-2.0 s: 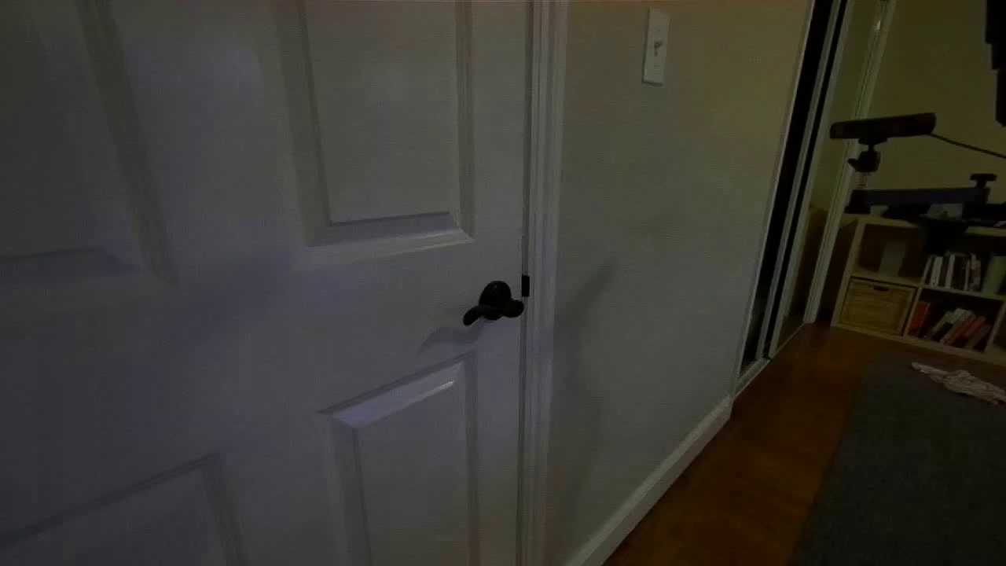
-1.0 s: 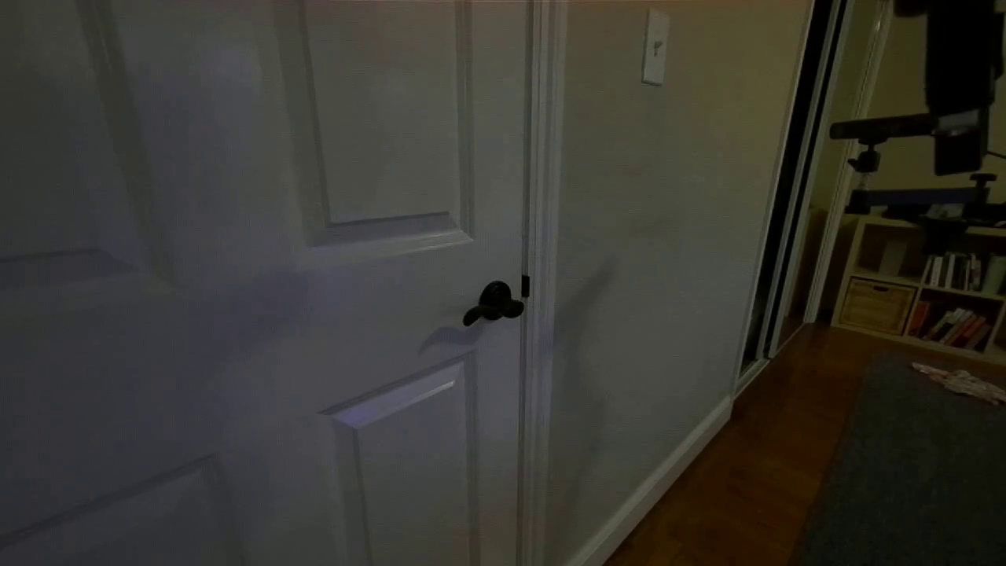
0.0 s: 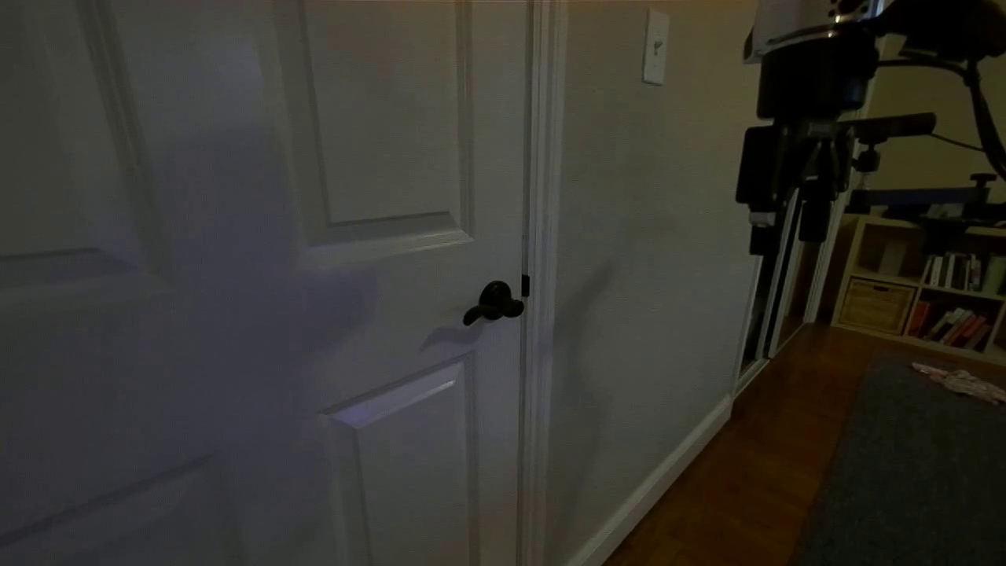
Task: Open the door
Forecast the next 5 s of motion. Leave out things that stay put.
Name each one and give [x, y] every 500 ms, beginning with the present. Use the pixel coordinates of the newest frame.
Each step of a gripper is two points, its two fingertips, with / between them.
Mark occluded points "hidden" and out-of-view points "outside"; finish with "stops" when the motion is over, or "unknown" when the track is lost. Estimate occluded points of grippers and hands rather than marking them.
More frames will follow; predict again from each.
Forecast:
gripper: [808, 241]/[764, 253] [808, 241]/[764, 253] [807, 241]/[763, 254] [745, 260]/[682, 270] [642, 286]/[565, 291] [587, 308]/[518, 305] [542, 308]/[477, 296] [526, 322]/[468, 308] [505, 325]/[463, 313] [487, 329]/[466, 322] [485, 340]/[467, 334]

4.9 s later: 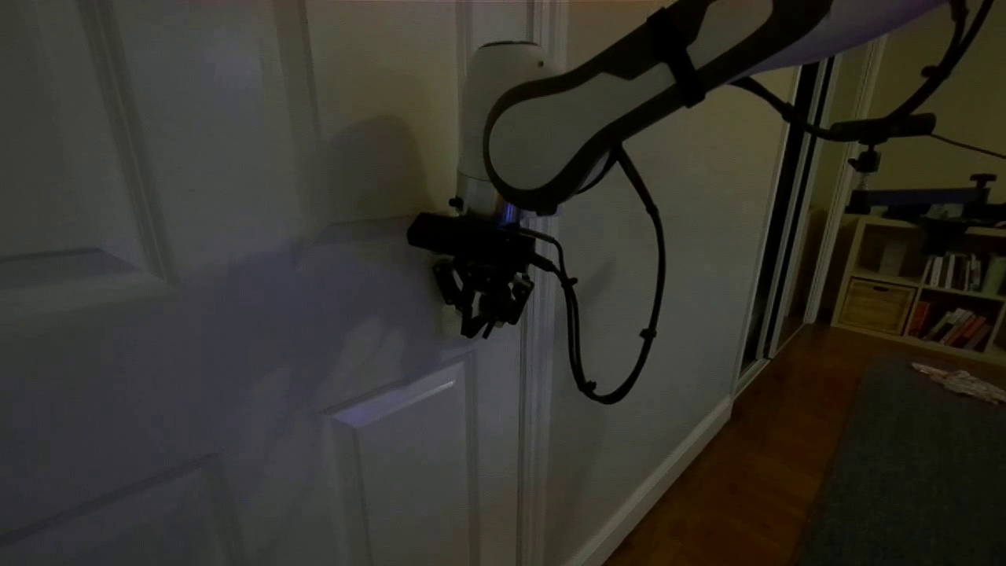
white panel door with black lever handle: [262, 283] [262, 283] [267, 283] [275, 283] [285, 283] stops
gripper: [485, 338]/[466, 332] [487, 350]/[469, 345] [491, 369]/[478, 366] [520, 436]/[505, 435] [525, 480]/[519, 480] [555, 388]/[528, 388] [672, 322]/[595, 320] [797, 295]/[691, 288] [729, 300]/[639, 283] [639, 324]/[570, 301] [584, 340]/[519, 313]

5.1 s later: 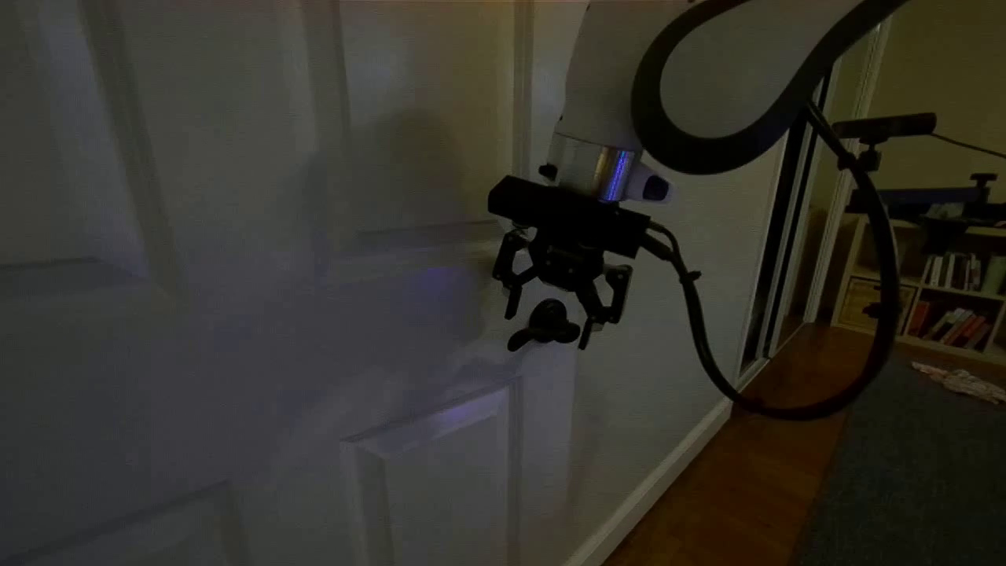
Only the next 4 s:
white panel door with black lever handle: [291, 283] [291, 283] [291, 283] [292, 283] [297, 283] [304, 283] stops
gripper: [578, 344]/[512, 317] [572, 351]/[504, 324] [580, 360]/[512, 335] [581, 362]/[513, 337] [586, 371]/[519, 347] [599, 386]/[524, 366] [630, 392]/[534, 373] [659, 360]/[550, 344] [777, 272]/[656, 277]

